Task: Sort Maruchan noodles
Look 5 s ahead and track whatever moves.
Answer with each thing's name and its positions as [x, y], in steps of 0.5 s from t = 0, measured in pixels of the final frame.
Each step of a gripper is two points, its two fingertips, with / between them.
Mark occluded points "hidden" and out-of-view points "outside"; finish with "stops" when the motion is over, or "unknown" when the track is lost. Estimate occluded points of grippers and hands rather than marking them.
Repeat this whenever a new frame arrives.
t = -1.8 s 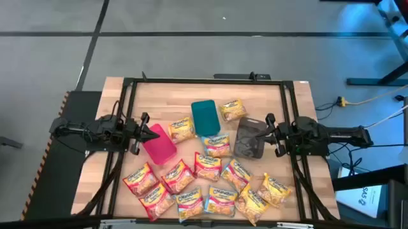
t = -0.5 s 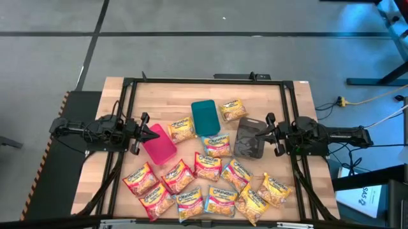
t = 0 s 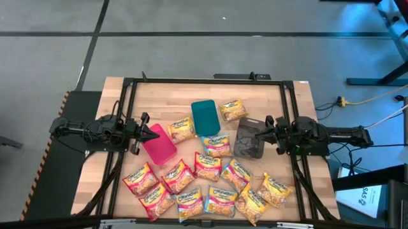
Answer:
robot's left gripper: [160, 137]/[159, 137] [159, 133]/[159, 133] [153, 114]/[153, 114] [155, 113]/[155, 113] [156, 112]/[156, 112] [159, 115]/[159, 115] stops
robot's right gripper: [256, 137]/[255, 136] [255, 120]/[256, 119] [259, 113]/[259, 112] [287, 95]/[287, 91] [271, 82]/[277, 77] [267, 70]/[274, 65] [252, 76]/[257, 72] [251, 85]/[255, 82] [247, 97]/[251, 95] [246, 105]/[250, 104] [243, 105]/[247, 104]

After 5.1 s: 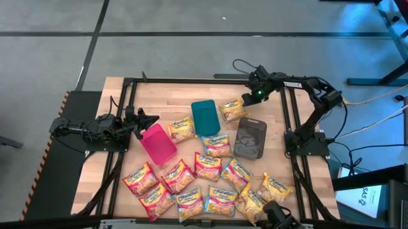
yellow Maruchan noodle packet: [233, 111] [228, 113] [228, 112] [234, 104] [238, 99] [243, 94] [246, 98] [248, 101] [246, 101] [244, 103] [242, 105]
robot's left gripper: [159, 117]/[159, 117] [159, 118]/[159, 118] [160, 118]/[160, 119] [160, 119]/[160, 120] [161, 120]/[161, 120] [164, 115]/[164, 115] [192, 110]/[192, 113] [216, 111]/[216, 114] [227, 113]/[226, 116] [229, 111]/[228, 114] [230, 110]/[229, 114]
robot's right gripper: [242, 106]/[246, 105] [236, 111]/[239, 110] [236, 109]/[237, 109] [241, 98]/[241, 98] [243, 92]/[243, 92] [245, 93]/[245, 93] [247, 98]/[247, 98] [250, 99]/[250, 99] [247, 100]/[247, 100] [245, 102]/[245, 102] [244, 103]/[244, 103]

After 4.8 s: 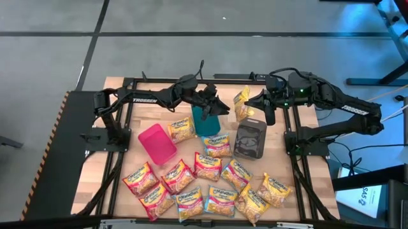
yellow Maruchan noodle packet: [243, 104] [242, 105] [240, 106] [241, 107] [241, 109] [242, 111] [247, 116] [250, 119] [249, 121] [249, 124] [250, 125]
robot's left gripper: [230, 110]/[229, 113] [232, 111]/[230, 114] [233, 109]/[232, 112] [232, 112]/[232, 113] [233, 111]/[232, 113] [232, 114]/[232, 115] [240, 121]/[239, 122] [241, 120]/[241, 121] [239, 123]/[239, 124] stops
robot's right gripper: [245, 103]/[245, 103] [243, 104]/[243, 104] [243, 105]/[243, 105] [244, 105]/[244, 105] [246, 108]/[246, 108] [252, 109]/[252, 109] [253, 109]/[253, 109] [259, 114]/[259, 114] [261, 118]/[261, 118] [258, 122]/[258, 122] [260, 124]/[260, 124]

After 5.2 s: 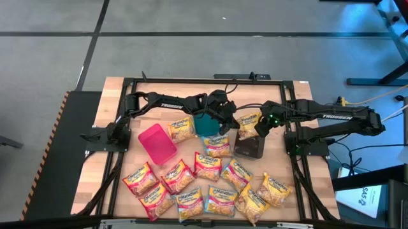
robot's left gripper: [240, 127]/[240, 128] [241, 123]/[241, 125] [241, 122]/[241, 123] [242, 121]/[242, 123] [238, 125]/[239, 127] [227, 128]/[227, 129] [198, 126]/[198, 128] [169, 131]/[169, 133] [178, 128]/[178, 130] stops
robot's right gripper: [260, 123]/[260, 123] [258, 123]/[258, 123] [259, 124]/[259, 124] [260, 125]/[260, 125] [260, 126]/[261, 125] [263, 133]/[267, 130] [258, 123]/[261, 120] [246, 108]/[249, 104] [250, 111]/[252, 107] [250, 116]/[251, 113] [251, 120]/[251, 116]

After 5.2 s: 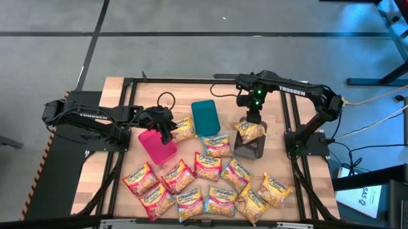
yellow Maruchan noodle packet: [250, 130] [250, 130] [251, 129] [251, 128] [251, 128] [251, 128] [251, 128] [252, 127] [253, 126] [255, 122] [252, 123]
robot's right gripper: [249, 122]/[249, 118] [248, 122]/[248, 119] [249, 119]/[249, 119] [251, 118]/[251, 118] [249, 117]/[249, 114] [248, 119]/[249, 113] [250, 122]/[251, 116] [250, 120]/[250, 119] [254, 120]/[254, 120] [256, 114]/[256, 114] [250, 115]/[250, 115]

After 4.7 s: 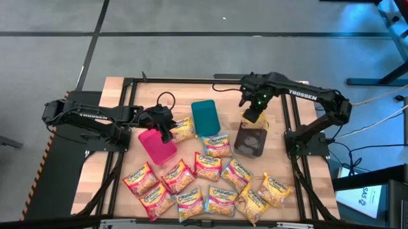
robot's right gripper: [254, 113]/[254, 113] [252, 118]/[252, 118] [250, 118]/[251, 116] [238, 116]/[240, 113] [247, 147]/[249, 143] [229, 155]/[231, 151] [226, 149]/[228, 145] stops

